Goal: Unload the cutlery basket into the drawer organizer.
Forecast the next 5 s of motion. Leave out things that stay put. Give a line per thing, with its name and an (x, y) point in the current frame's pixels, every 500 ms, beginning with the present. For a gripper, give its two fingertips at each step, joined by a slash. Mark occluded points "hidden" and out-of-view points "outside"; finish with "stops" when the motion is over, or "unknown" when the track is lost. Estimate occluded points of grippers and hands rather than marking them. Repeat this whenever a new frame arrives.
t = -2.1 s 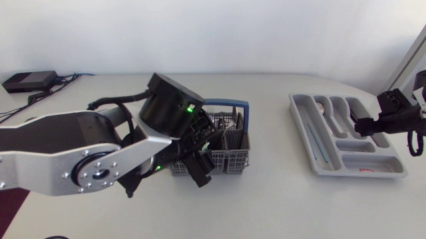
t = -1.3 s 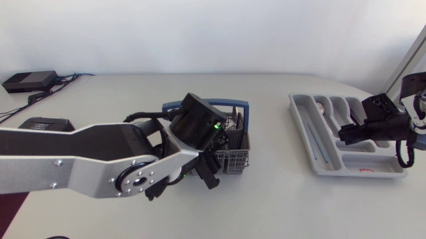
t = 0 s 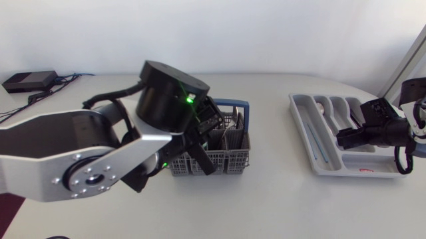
light green plastic spoon: hidden (214, 103) (226, 120) (239, 136) (238, 136) (236, 135) (254, 140) (300, 153) (343, 158) (368, 157) (370, 164)
robot's left gripper: (207, 119)/(207, 119) (211, 83)/(211, 83) (222, 105)/(222, 105) (231, 116)/(231, 116) (232, 117)/(232, 117) (230, 117)/(230, 117) (216, 106)/(238, 115) (183, 75)/(210, 90) (174, 97)/(195, 120) (179, 110)/(195, 137) (185, 120)/(197, 151)
robot's right gripper: (334, 138)/(356, 133) (325, 128)/(349, 118) (288, 143)/(310, 123) (248, 149)/(266, 130) (230, 145)/(242, 133) (233, 139)/(236, 136) (235, 146)/(237, 145) (285, 152)/(286, 151) (330, 158)/(331, 157) (359, 162)/(359, 161) (363, 167)/(363, 164)

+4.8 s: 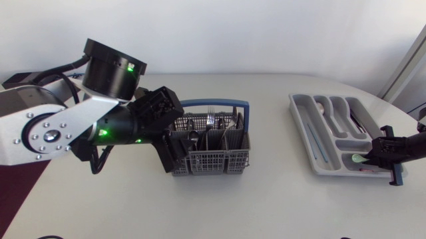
gray cutlery basket with blue handle: (207, 141) (207, 141) (207, 141) (207, 141) (206, 141) (209, 140) (211, 140) (215, 142) stops
robot's left gripper: (182, 114)/(196, 144) (186, 131)/(196, 161) (193, 125)/(204, 153) (193, 118)/(204, 142) (192, 121)/(200, 137) (192, 126)/(198, 139) (196, 130)/(199, 138) (199, 132)/(203, 144) (197, 127)/(203, 145) (201, 125)/(208, 143) (201, 126)/(206, 144)
robot's right gripper: (362, 164)/(362, 163) (369, 170)/(369, 160) (368, 165)/(372, 147) (357, 180)/(362, 160) (348, 187)/(353, 166) (346, 188)/(351, 167) (344, 191)/(349, 170) (343, 193)/(348, 171) (342, 193)/(347, 171) (341, 194)/(346, 172) (338, 197)/(344, 174)

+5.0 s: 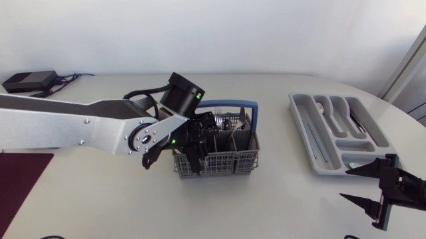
small metal spoon: hidden hidden hidden hidden hidden hidden (201, 137) (205, 120) (233, 116) (259, 121) (267, 122)
robot's left gripper: (201, 126)/(206, 144) (204, 131)/(207, 143) (202, 126)/(206, 140) (204, 131)/(206, 142) (202, 142)/(203, 150) (200, 144)/(200, 145) (198, 130)/(198, 132) (195, 101)/(195, 102) (227, 101)/(228, 102) (249, 104)/(250, 104) (256, 110)/(257, 111)
robot's right gripper: (338, 197)/(344, 174) (338, 196)/(344, 172) (337, 198)/(343, 174) (337, 198)/(343, 173) (336, 199)/(343, 174) (336, 200)/(342, 175) (335, 201)/(341, 175) (328, 186)/(339, 161) (314, 159)/(330, 134) (282, 147)/(299, 123) (261, 126)/(271, 113)

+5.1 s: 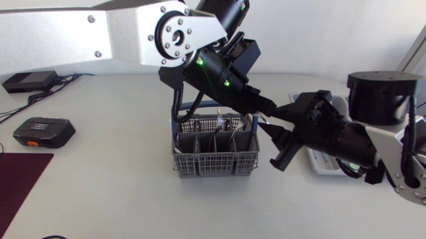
small metal spoon: (268, 122) (268, 123) (274, 124) (308, 135) (343, 137) (367, 151) (368, 161) (365, 165) stops
robot's left gripper: (257, 110)/(258, 110) (257, 109)/(259, 110) (243, 96)/(269, 107) (205, 22)/(240, 22) (186, 52)/(217, 57) (190, 87)/(217, 101) (192, 100)/(218, 117) (196, 102)/(222, 123) (203, 123)/(227, 145) (205, 117)/(229, 131) (207, 120)/(226, 131)
robot's right gripper: (258, 125)/(266, 114) (257, 122)/(258, 120) (261, 123)/(261, 123) (294, 135)/(294, 135) (328, 140)/(328, 139) (354, 155)/(354, 154) (356, 163)/(356, 163) (359, 169)/(359, 159) (361, 155)/(365, 137) (332, 162)/(338, 141) (319, 170)/(326, 148)

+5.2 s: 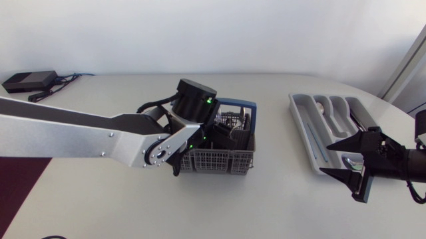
metal fork: (216, 131) (216, 131) (216, 131) (211, 136) (206, 136) (204, 119) (216, 109) (231, 120) (243, 129) stops
gray cutlery basket with blue handle: (213, 139) (213, 139) (213, 139) (206, 141) (202, 143) stops
robot's left gripper: (210, 117)/(227, 126) (217, 123)/(224, 127) (222, 123)/(223, 123) (215, 129)/(216, 129) (214, 134)/(214, 134) (208, 98)/(209, 99) (227, 88)/(227, 88) (249, 105)/(249, 105) (258, 107)/(258, 107) (261, 106)/(262, 106) (261, 104)/(261, 104)
robot's right gripper: (318, 171)/(325, 149) (316, 174)/(324, 152) (315, 175)/(323, 152) (313, 173)/(321, 150) (310, 177)/(318, 153) (301, 177)/(309, 153) (292, 164)/(302, 140) (264, 165)/(269, 139) (242, 143)/(243, 128) (234, 140)/(234, 134) (235, 141)/(235, 139)

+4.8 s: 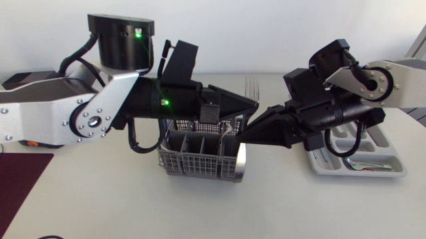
metal fork: (246, 127) (247, 131) (284, 132) (338, 101) (355, 99) (351, 106) (343, 114) (339, 118) stops
robot's left gripper: (260, 105)/(260, 105) (247, 93)/(260, 97) (210, 46)/(230, 42) (201, 77)/(224, 86) (203, 97)/(225, 111) (202, 104)/(223, 119) (200, 108)/(221, 124) (200, 113)/(220, 131) (208, 118)/(230, 142) (217, 122)/(237, 145) (223, 128)/(238, 144)
robot's right gripper: (234, 141)/(234, 139) (237, 145)/(237, 144) (278, 138)/(278, 137) (332, 105)/(333, 105) (352, 102)/(353, 102) (349, 109)/(350, 109) (343, 117)/(344, 117) (334, 111)/(349, 110) (334, 111)/(353, 109) (308, 118)/(326, 114) (298, 124)/(316, 118)

